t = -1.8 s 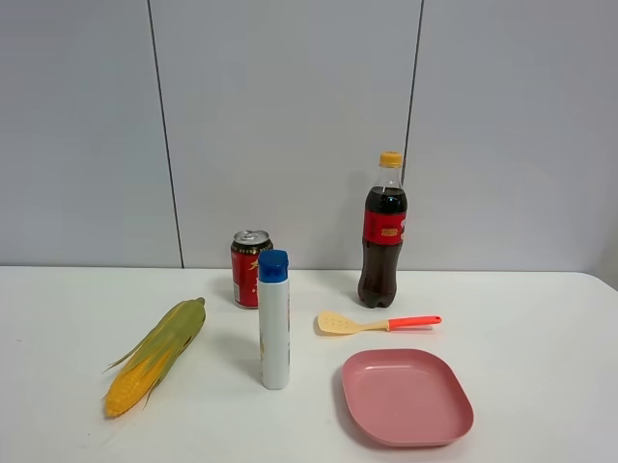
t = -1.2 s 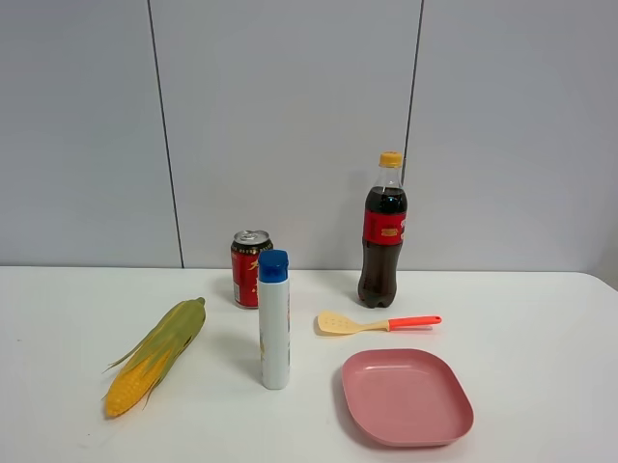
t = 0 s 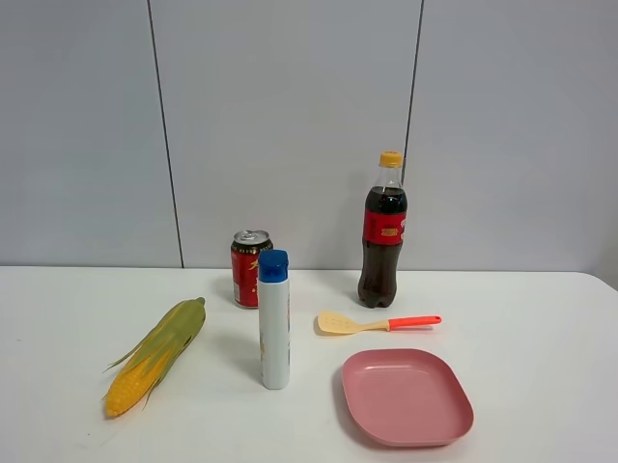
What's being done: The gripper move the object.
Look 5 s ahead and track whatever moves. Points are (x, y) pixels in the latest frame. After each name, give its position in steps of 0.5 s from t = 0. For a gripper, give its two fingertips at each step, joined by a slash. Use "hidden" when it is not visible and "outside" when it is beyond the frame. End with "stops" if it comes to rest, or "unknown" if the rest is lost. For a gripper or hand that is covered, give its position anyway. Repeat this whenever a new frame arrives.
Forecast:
white shampoo bottle with blue cap: (274, 320) (274, 320) (274, 320) (274, 320) (274, 320) (274, 320) (274, 320) (274, 320) (274, 320) (274, 320) (278, 300)
black robot gripper: outside (92, 119)/(90, 115) (225, 188)/(223, 184) (272, 254)/(268, 250) (281, 291)/(272, 286) (290, 317)/(263, 308) (306, 304)/(245, 291) (322, 314)/(253, 301) (329, 314)/(260, 302) (334, 313)/(264, 302) (333, 293)/(269, 283)

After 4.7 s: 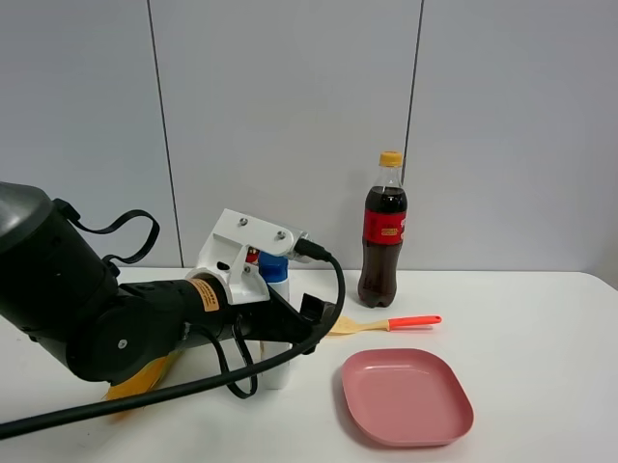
white shampoo bottle with blue cap: (274, 320) (281, 289) (287, 257) (322, 239) (362, 272) (402, 305) (404, 336) (400, 347) stops
black robot gripper: (335, 313)/(266, 302) (332, 282)/(270, 273) (328, 252)/(275, 244) (363, 234)/(318, 224) (409, 285)/(378, 258) (455, 335)/(438, 291) (456, 372)/(444, 323) (453, 382)/(442, 335) (469, 344)/(416, 321) (479, 256)/(408, 251) (376, 184)/(321, 180)

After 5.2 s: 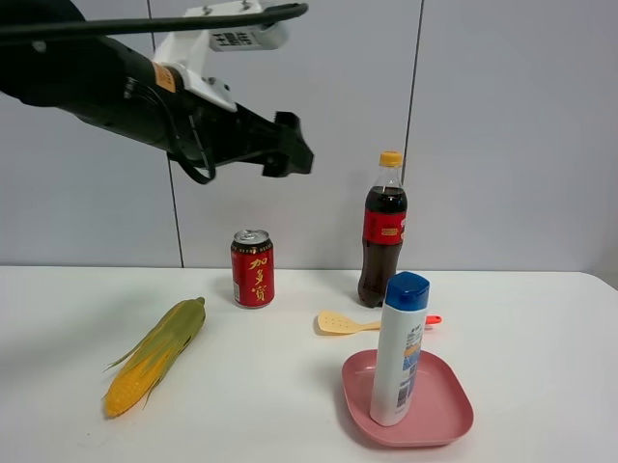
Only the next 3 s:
black robot gripper: (311, 164)/(266, 159) (130, 138)/(99, 129) outside outside outside outside outside

